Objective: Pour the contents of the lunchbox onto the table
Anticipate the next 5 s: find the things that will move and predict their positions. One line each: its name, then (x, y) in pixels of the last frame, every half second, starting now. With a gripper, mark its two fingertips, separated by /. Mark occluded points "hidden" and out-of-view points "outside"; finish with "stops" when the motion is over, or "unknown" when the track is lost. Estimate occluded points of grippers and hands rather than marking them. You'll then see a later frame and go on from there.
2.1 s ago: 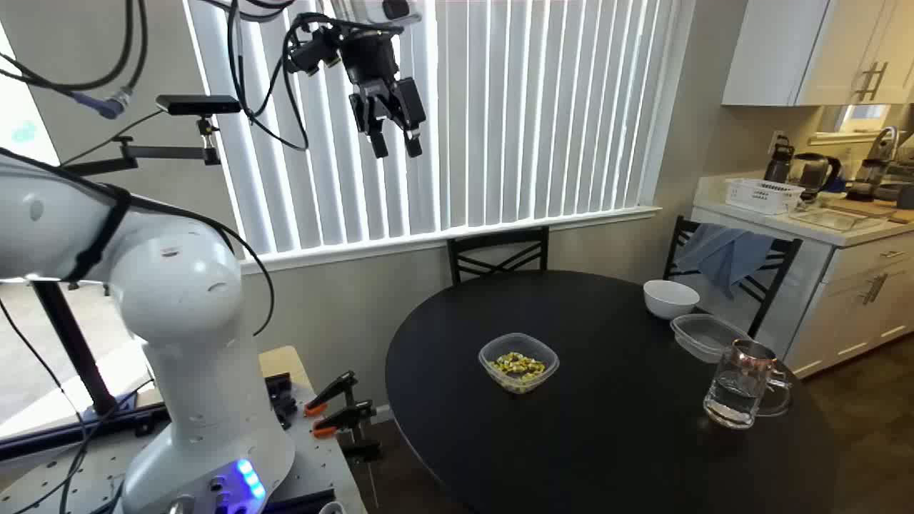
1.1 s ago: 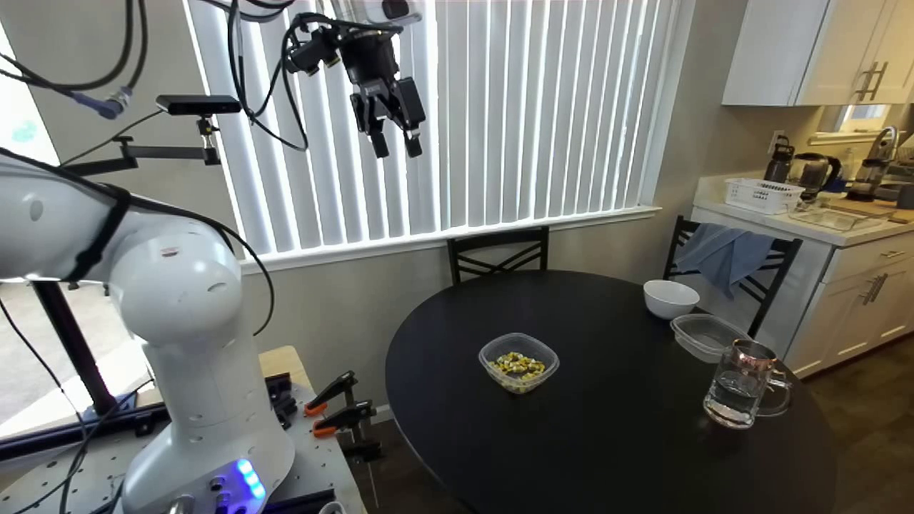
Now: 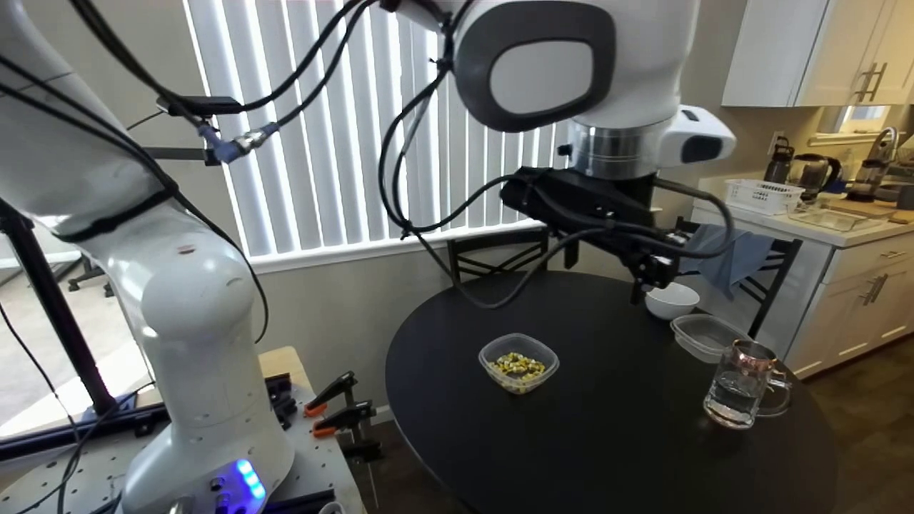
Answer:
gripper: (637, 300)/(576, 268) (705, 289)/(637, 259) (704, 289)/(636, 258) (703, 287)/(636, 257) (687, 271)/(628, 251) (674, 308)/(626, 295) (672, 306)/(630, 301) (681, 298)/(643, 302) stops

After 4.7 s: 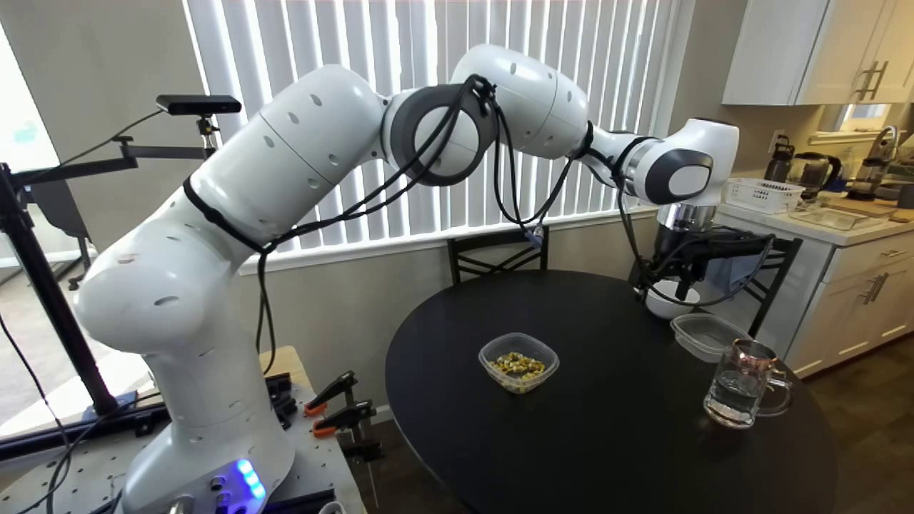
gripper: (679, 300)/(642, 304) (679, 300)/(642, 304) (677, 297)/(640, 301) (624, 286)/(588, 287) (616, 325)/(578, 322) (579, 345)/(544, 337) (589, 369)/(554, 353) (572, 374)/(539, 356) (576, 381)/(550, 368) stops

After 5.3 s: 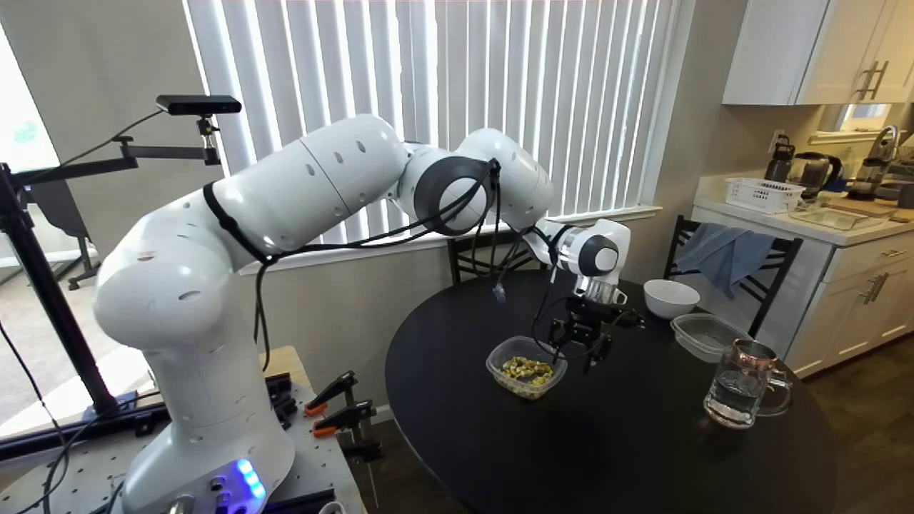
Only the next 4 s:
clear plastic lunchbox: (526, 367) (526, 367) (533, 370) (560, 367) (585, 344) (609, 331) (628, 318) (636, 315) (636, 317)
small yellow wrapped candies: (527, 373) (527, 373) (533, 376) (561, 374) (587, 352) (607, 340) (617, 339) (608, 354) (601, 363)
gripper: (584, 374)/(556, 365) (589, 377)/(553, 367) (582, 385)/(562, 379) (594, 362)/(590, 362) (608, 320)/(606, 321) (623, 303)/(621, 304) (637, 284)/(635, 286) (636, 279)/(635, 281) (630, 287)/(629, 289)

